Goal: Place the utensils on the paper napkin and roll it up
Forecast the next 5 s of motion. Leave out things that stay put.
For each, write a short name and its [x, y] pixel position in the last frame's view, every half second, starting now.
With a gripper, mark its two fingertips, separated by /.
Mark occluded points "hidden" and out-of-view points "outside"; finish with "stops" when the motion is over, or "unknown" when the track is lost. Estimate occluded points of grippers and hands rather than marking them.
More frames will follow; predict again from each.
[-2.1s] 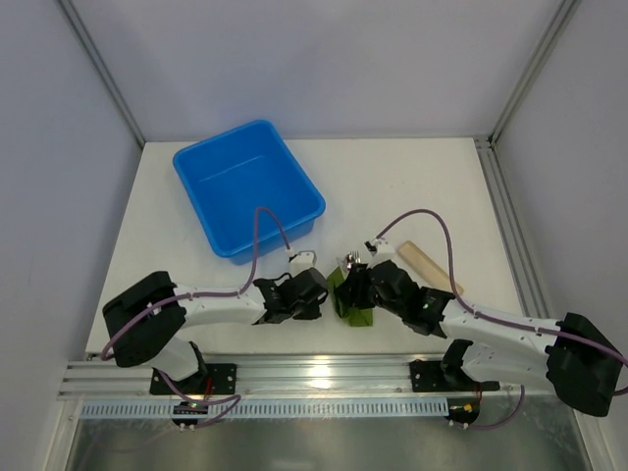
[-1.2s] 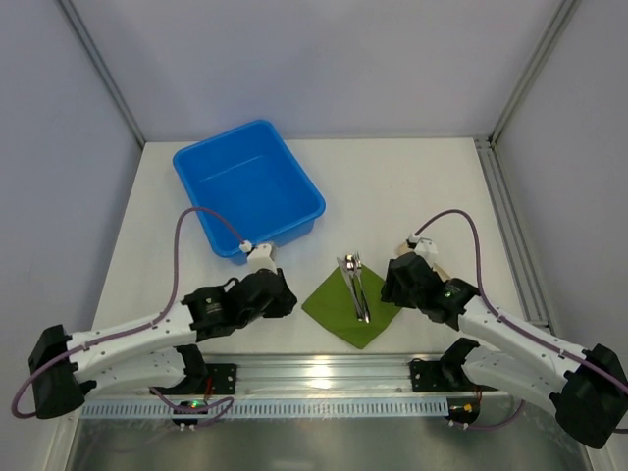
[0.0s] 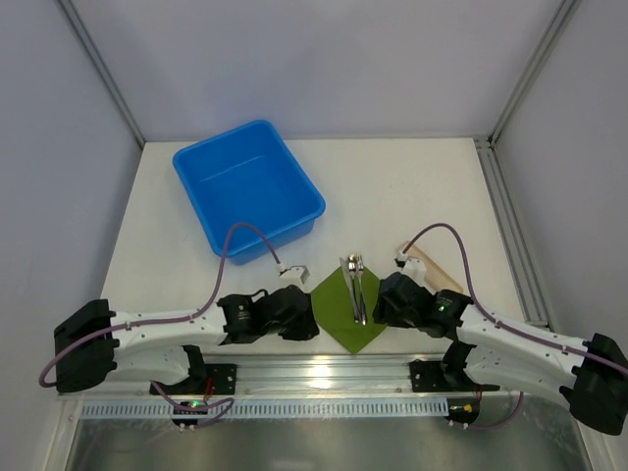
robot's left gripper: [312, 329]/[318, 330] [303, 324]/[312, 325] [289, 317]/[304, 317] [279, 305]/[295, 303] [285, 308]/[300, 307] [284, 309]/[299, 307] [283, 310]/[297, 309] [283, 311]/[297, 310] [304, 319]/[307, 318] [333, 336]/[334, 336] [354, 325]/[355, 325]
robot's right gripper: [374, 314]/[392, 316] [356, 329]/[375, 326] [353, 327]/[378, 323] [354, 329]/[377, 325] [347, 349]/[366, 335] [354, 352]/[368, 339] [346, 356]/[358, 344] [353, 339]/[355, 338] [349, 329]/[350, 328] [348, 323]/[350, 322] [359, 321]/[370, 316]

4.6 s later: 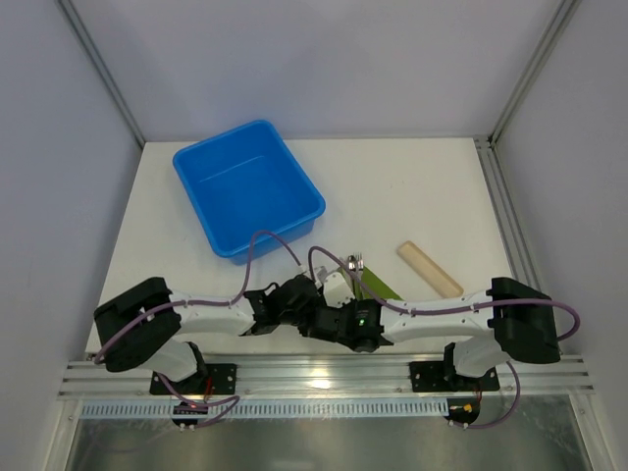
robot's left gripper: [338, 334]/[339, 334] [354, 324]/[355, 324] [352, 319]/[352, 319] [342, 313]/[343, 313] [345, 318]/[346, 318] [354, 315]/[355, 315] [356, 313]/[357, 313] [362, 311]/[362, 311] stops
robot's right gripper: [350, 323]/[352, 322] [358, 319]/[371, 315] [368, 328]/[368, 328] [358, 314]/[358, 314] [357, 308]/[357, 308] [370, 305]/[373, 305] [395, 305]/[411, 312] [398, 300]/[414, 307] [379, 293]/[391, 297] [382, 309]/[393, 311] [376, 305]/[386, 307]

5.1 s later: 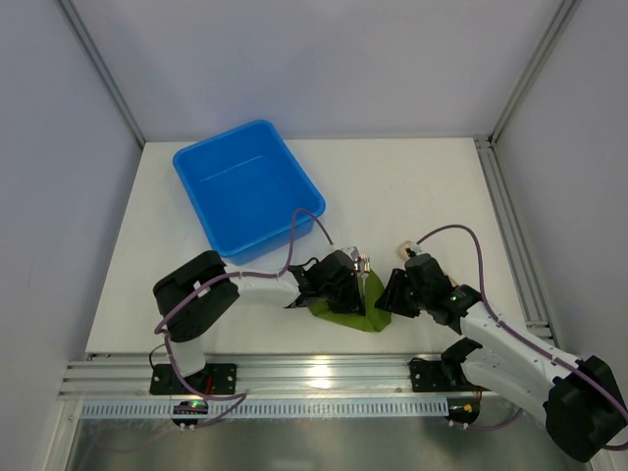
robot's right gripper: [376, 305]/[385, 308] [373, 302]/[381, 304] [378, 299]/[386, 301] [389, 301]/[395, 303] [396, 313]/[404, 317] [388, 314]/[400, 322] [380, 303]/[392, 312] [370, 299]/[382, 305] [371, 302]/[382, 305] [371, 300]/[383, 302] [370, 293]/[382, 295]

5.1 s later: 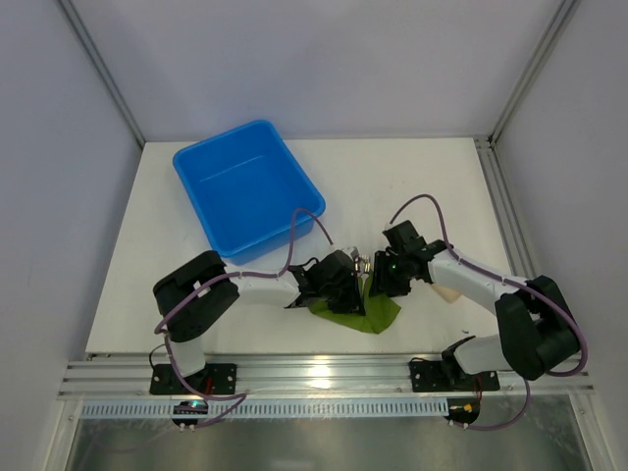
green paper napkin: [355, 303] [355, 303] [354, 302] [350, 301] [346, 300] [344, 299] [343, 299] [341, 299] [340, 298] stops
robot's left gripper: [364, 313]/[364, 313] [364, 313]/[364, 313] [363, 314]/[363, 314] [363, 314]/[363, 314] [363, 314]/[363, 314] [362, 313]/[362, 313] [358, 309]/[358, 309] [352, 310]/[352, 310] [348, 311]/[348, 311] [346, 311]/[346, 311] [337, 306]/[338, 306]
robot's right gripper: [370, 295]/[381, 296] [376, 304]/[387, 305] [381, 308]/[384, 308] [379, 309]/[379, 309] [368, 298]/[368, 298] [361, 298]/[361, 298] [358, 296]/[358, 296] [358, 296]/[358, 296] [350, 294]/[350, 294] [341, 294]/[341, 294] [334, 293]/[334, 293]

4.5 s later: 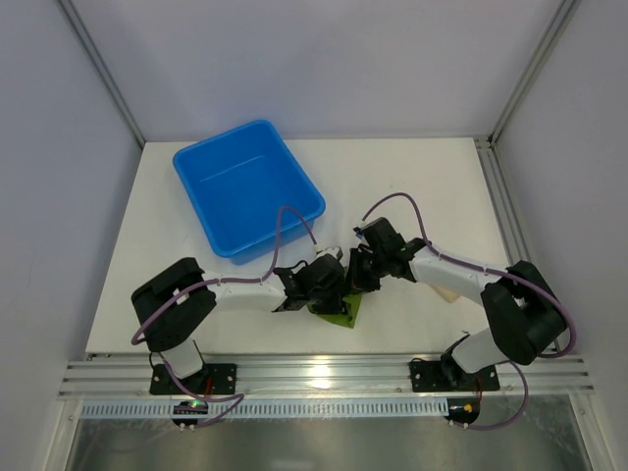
robot's left gripper: [345, 311]/[346, 311] [337, 306]/[337, 306] [336, 303]/[337, 303] [338, 309]/[338, 309] [332, 311]/[333, 311] [330, 312]/[331, 312] [330, 312]/[330, 312] [329, 309]/[329, 309] [326, 292]/[327, 292] stops
robot's right gripper: [341, 294]/[341, 294] [334, 293]/[334, 293] [331, 293]/[331, 293] [328, 292]/[331, 293] [325, 291]/[333, 292] [327, 284]/[336, 285] [337, 306]/[337, 306] [333, 307]/[333, 307] stops

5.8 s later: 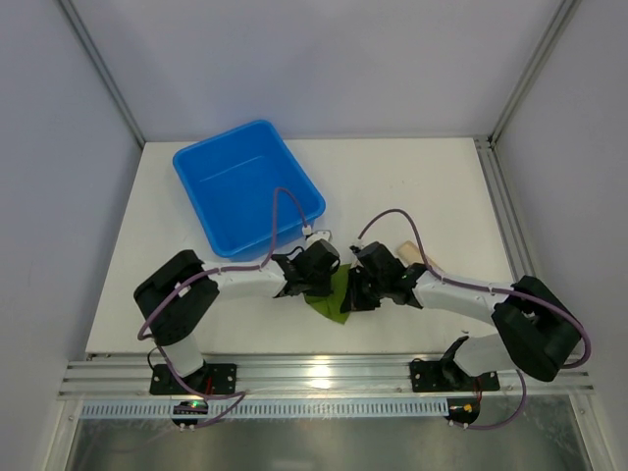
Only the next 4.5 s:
robot's left gripper: [329, 290]/[329, 290] [328, 291]/[328, 291] [328, 291]/[328, 291] [326, 295]/[326, 295] [322, 301]/[322, 301] [312, 304]/[316, 304] [284, 291]/[299, 290] [291, 288]/[301, 288] [303, 291]/[303, 291] [317, 287]/[317, 287]
robot's right gripper: [341, 310]/[341, 310] [332, 315]/[332, 315] [338, 304]/[338, 304] [332, 294]/[332, 294] [336, 298]/[336, 298] [335, 297]/[335, 297] stops

